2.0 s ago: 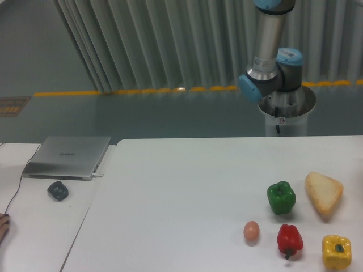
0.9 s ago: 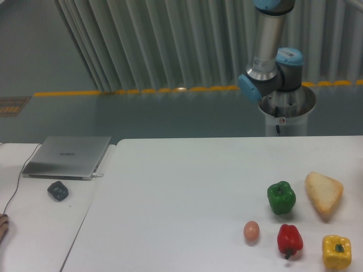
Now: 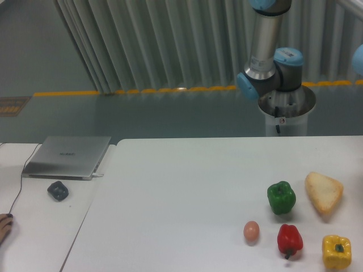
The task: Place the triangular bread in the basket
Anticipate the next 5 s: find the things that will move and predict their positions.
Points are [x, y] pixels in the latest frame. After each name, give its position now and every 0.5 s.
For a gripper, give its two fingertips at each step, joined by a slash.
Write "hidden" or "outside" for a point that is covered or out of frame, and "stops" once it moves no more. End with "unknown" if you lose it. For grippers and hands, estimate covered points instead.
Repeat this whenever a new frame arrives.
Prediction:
gripper: outside outside outside outside outside/[353, 169] outside/[339, 171] outside/[334, 173] [359, 190]/[326, 176] [352, 194]/[320, 180] [341, 202]/[311, 187] [341, 204]/[311, 189]

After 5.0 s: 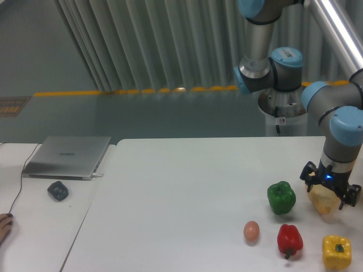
triangular bread: [324, 193] [324, 193] [324, 194] [324, 193] [335, 186] [352, 178] [362, 175] hidden hidden hidden hidden
gripper: [341, 204]/[311, 189] [340, 206]/[312, 191] [334, 205]/[314, 194] [330, 200]/[325, 197] [337, 193]/[332, 190] [357, 182]/[353, 179] outside outside outside outside outside

